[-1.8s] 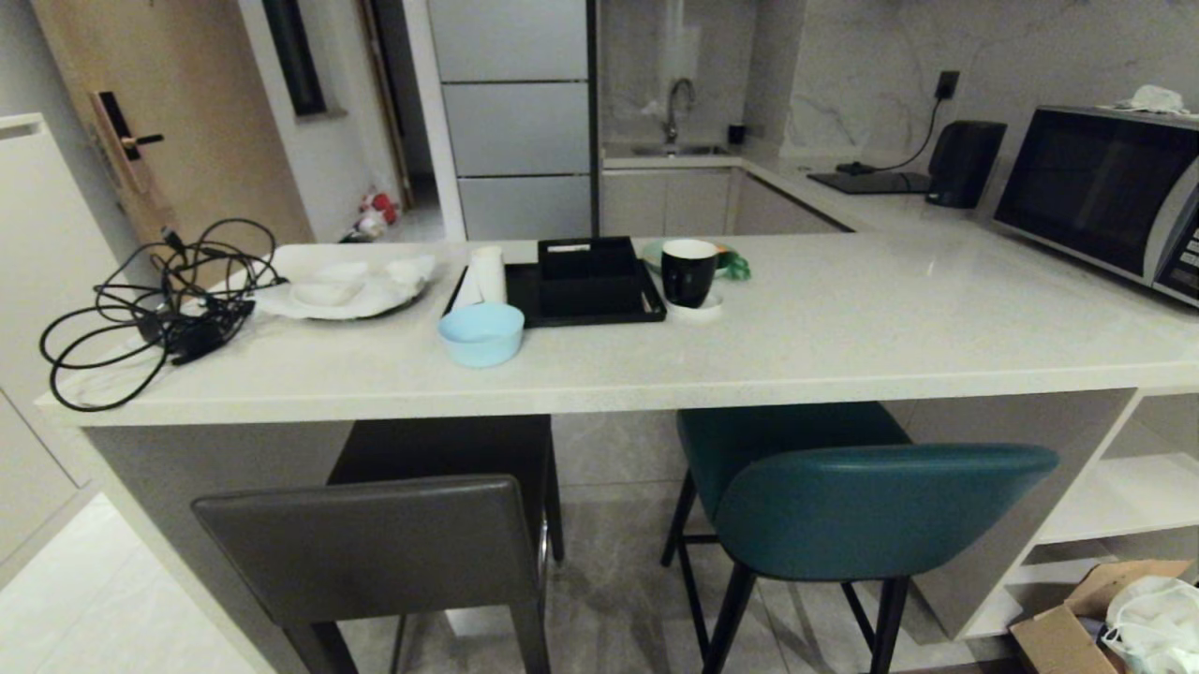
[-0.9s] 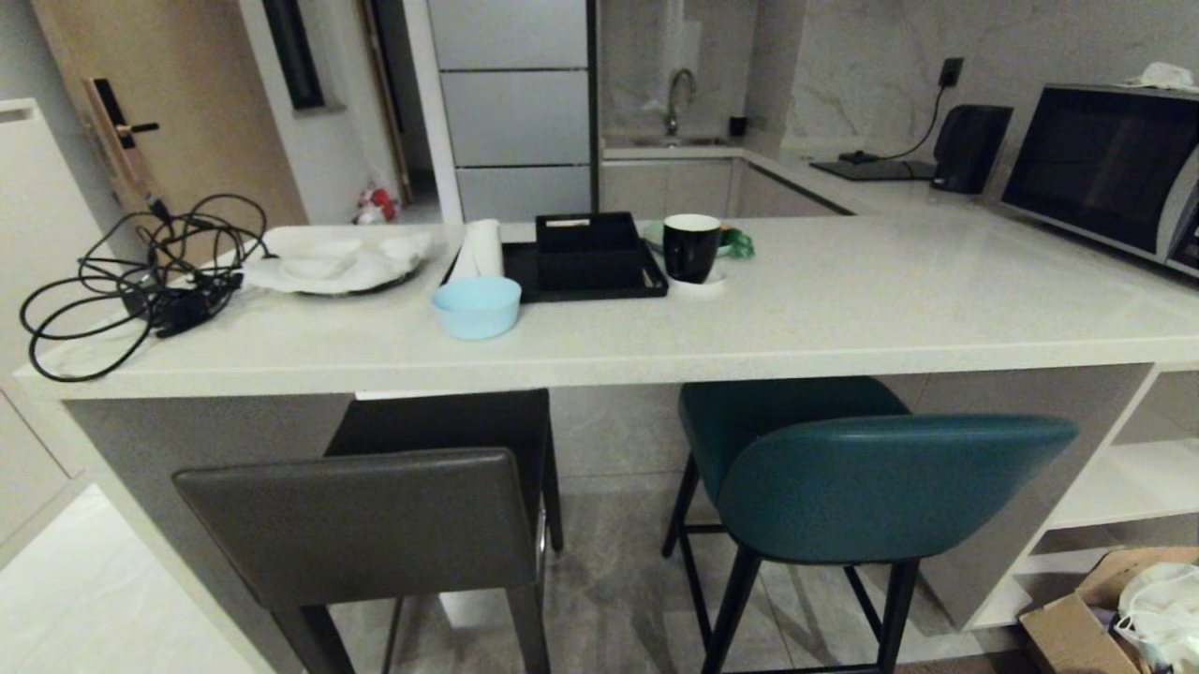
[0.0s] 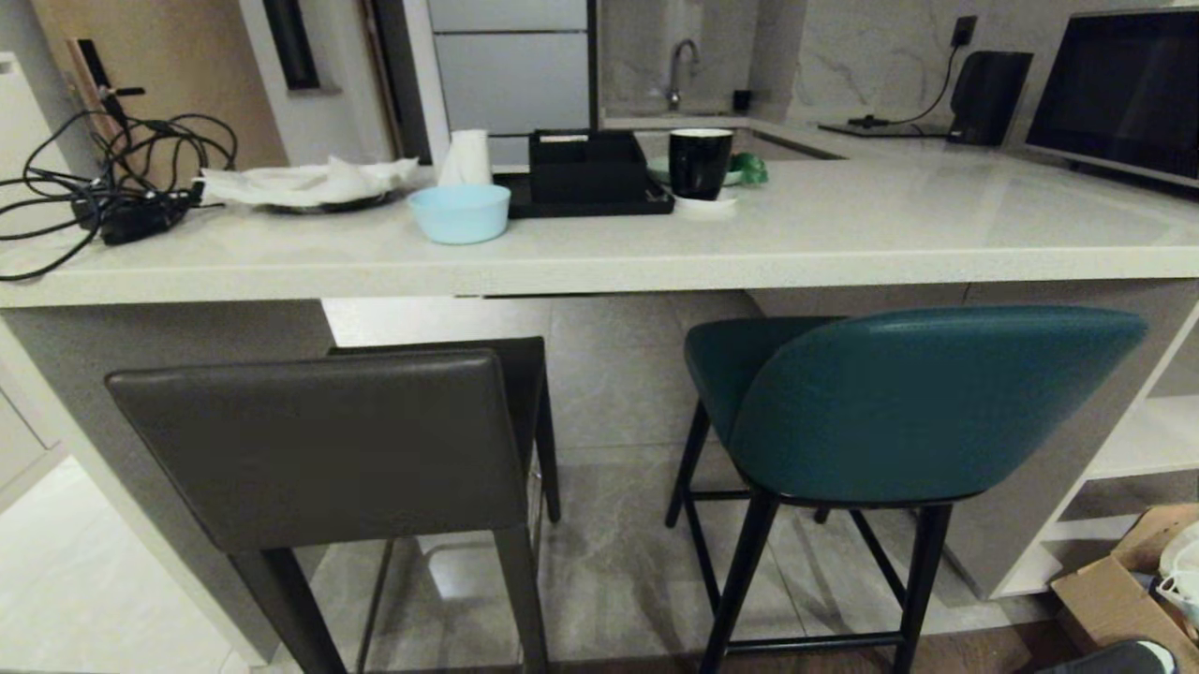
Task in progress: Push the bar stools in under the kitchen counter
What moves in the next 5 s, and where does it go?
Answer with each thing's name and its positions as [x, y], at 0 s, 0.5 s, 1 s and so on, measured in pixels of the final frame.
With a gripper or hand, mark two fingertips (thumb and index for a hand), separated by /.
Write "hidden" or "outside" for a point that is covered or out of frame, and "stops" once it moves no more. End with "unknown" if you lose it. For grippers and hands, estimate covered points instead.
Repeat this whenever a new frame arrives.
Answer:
dark grey leather bar stool: [363, 494] [353, 478] [407, 477] [466, 477] [552, 477] [596, 477] [607, 489] [610, 517] [611, 534] stops

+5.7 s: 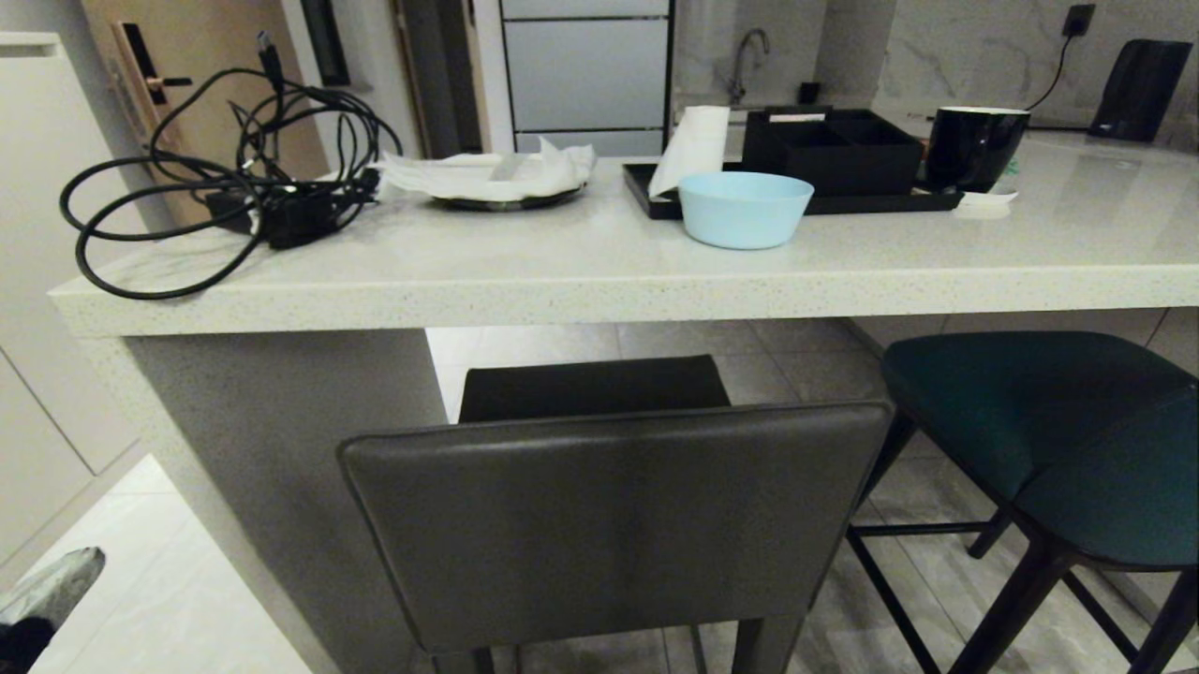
robot's left gripper: [104, 540]/[108, 540] [231, 468]/[234, 468] [249, 491]/[304, 493] [265, 519]/[328, 542] [261, 475]/[296, 520] [340, 470]/[351, 535] [363, 467]/[359, 547] [400, 465]/[394, 555] [410, 477]/[405, 561] stops
robot's right gripper: outside [1112, 541]/[1114, 541] [1064, 531]/[1124, 529] [1000, 495]/[1074, 483] [950, 510]/[971, 469] [930, 509]/[915, 450] [898, 521]/[864, 453] [868, 518]/[827, 447] [821, 531]/[780, 458] [807, 536]/[767, 463] [804, 535]/[764, 462]

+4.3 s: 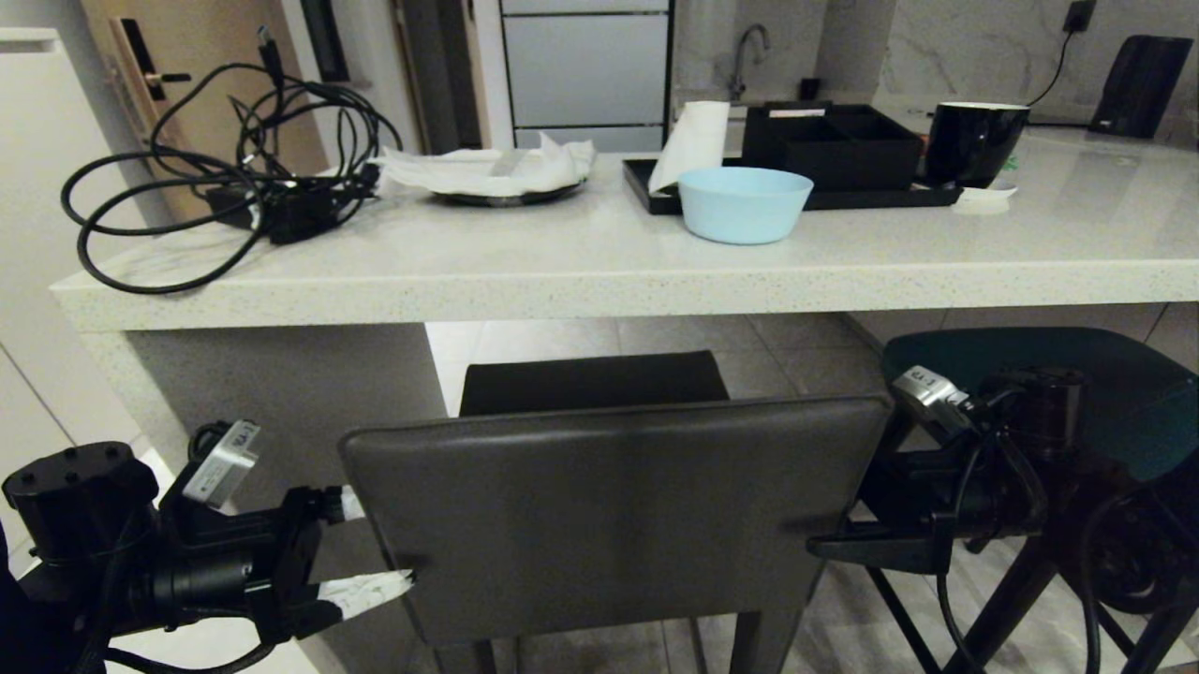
dark grey leather bar stool: [611, 534] [611, 534] [611, 534] [611, 534] [611, 534] [611, 528] [619, 516] [635, 510] [640, 511] [643, 514] [643, 521]
robot's left gripper: [416, 481]/[410, 566] [414, 482]/[409, 567] [413, 481]/[408, 565] [413, 480]/[407, 565] [415, 483]/[409, 567] [417, 484]/[411, 568] [423, 482]/[421, 566] [426, 484]/[423, 569] [426, 467]/[431, 542] [431, 448]/[446, 508] [470, 455]/[481, 526]

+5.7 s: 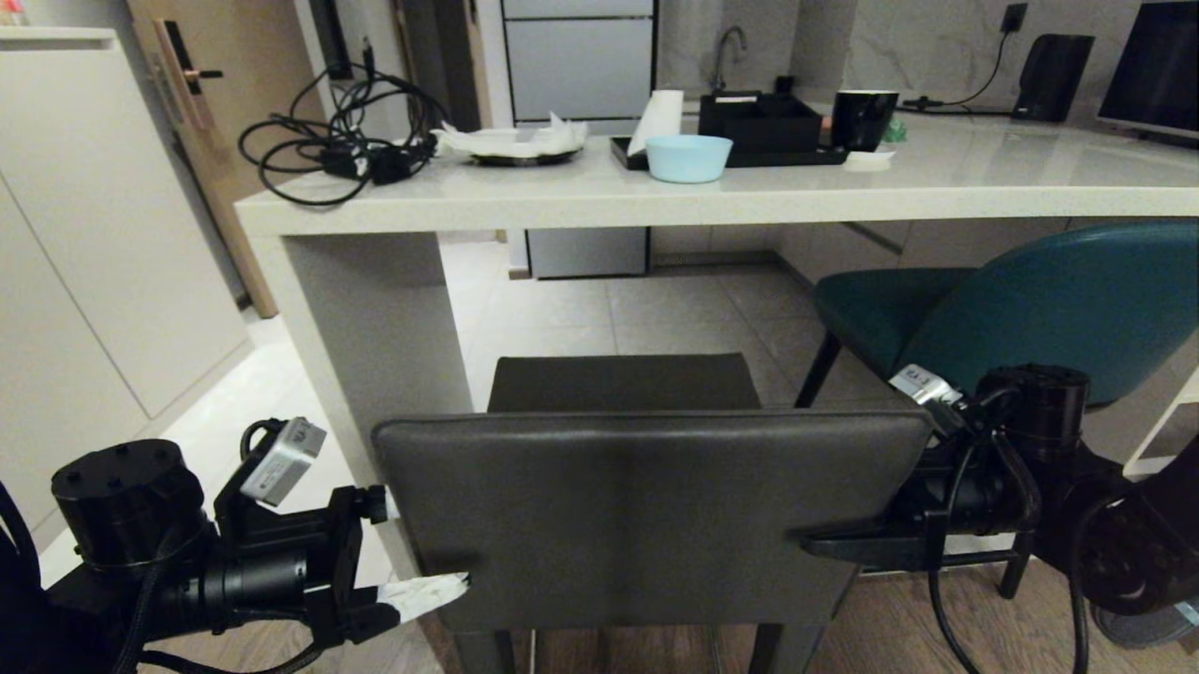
dark grey leather bar stool: [643, 530] [643, 535] [628, 527] [626, 529] [626, 530] [624, 527] [620, 520] [618, 517] [613, 513] stops
robot's left gripper: [466, 486]/[470, 579] [465, 498]/[470, 599] [470, 500]/[477, 603] [469, 496]/[478, 598] [467, 493]/[479, 591] [477, 495]/[487, 602] [500, 508]/[503, 634] [525, 526]/outside [539, 541]/outside [531, 528]/outside [437, 466]/[458, 555]
robot's right gripper: [801, 531]/[763, 454] [804, 540]/[765, 458] [805, 541]/[766, 460] [805, 538]/[768, 458] [807, 527]/[774, 451] [822, 505]/[797, 437] [803, 468]/[797, 413] [791, 454]/[793, 405] [783, 434]/[791, 391] [783, 433]/[793, 390] [805, 420]/[813, 378]

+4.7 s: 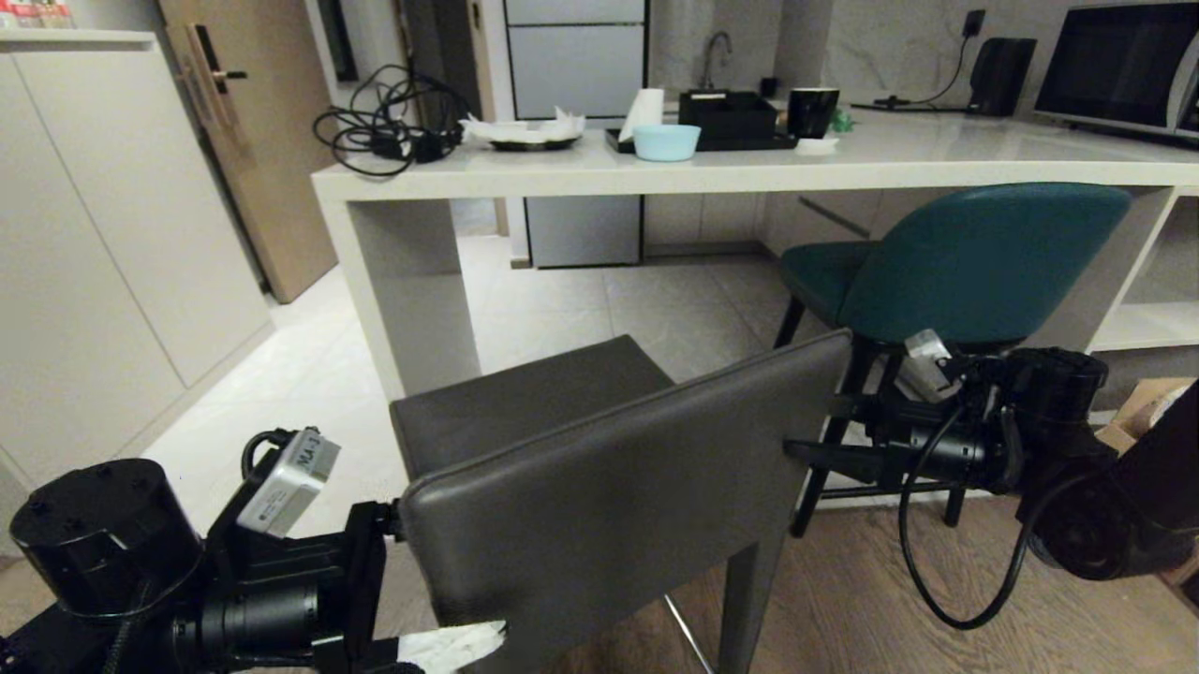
dark grey leather bar stool: [609, 511] [591, 508] [538, 504] [525, 506] [556, 508] [587, 509] [606, 509] stops
robot's left gripper: [493, 498]/[503, 618] [390, 448]/[418, 520] [301, 430]/[364, 452] [340, 454]/[398, 495] [380, 465]/[433, 524] [436, 491]/[481, 579] [451, 494]/[505, 575] [422, 449]/[469, 514] [354, 449]/[390, 535] [165, 437]/[218, 481] outside/[92, 513]
robot's right gripper: [789, 433]/[800, 387] [823, 392]/[840, 361] [886, 309]/[957, 311] [904, 310]/[978, 313] [868, 399]/[898, 364] [840, 406]/[842, 361] [818, 403]/[830, 363] [820, 403]/[832, 363] [821, 405]/[836, 367] [853, 365]/[887, 340] [999, 266]/[1073, 286]

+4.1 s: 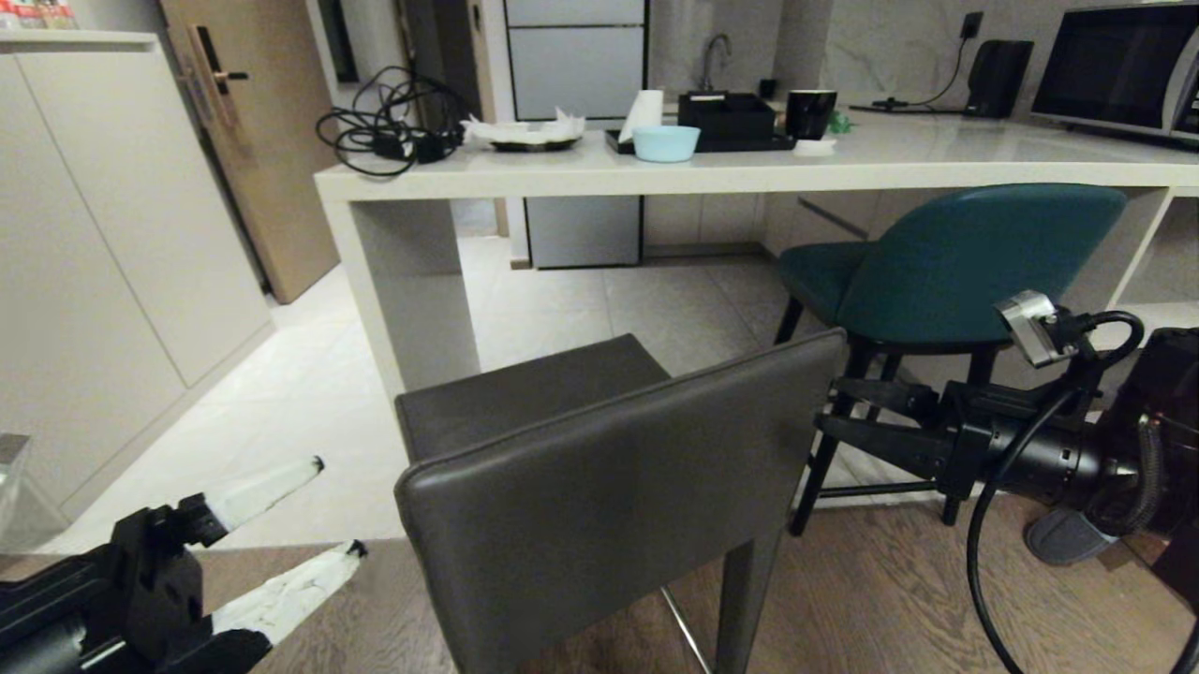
hand on the right: outside outside outside outside [431, 124]/[437, 133] [407, 111]/[414, 120] [358, 107]/[366, 117] [270, 96]/[274, 111] [250, 157]/[259, 168] [55, 283]/[73, 302] outside
robot's left gripper: [319, 451]/[352, 537] [75, 419]/[147, 438] outside/[71, 539] outside outside outside outside outside outside outside outside
robot's right gripper: [822, 405]/[840, 369] [890, 317]/[934, 309] [1044, 273]/[1136, 296] outside outside outside outside outside outside outside outside

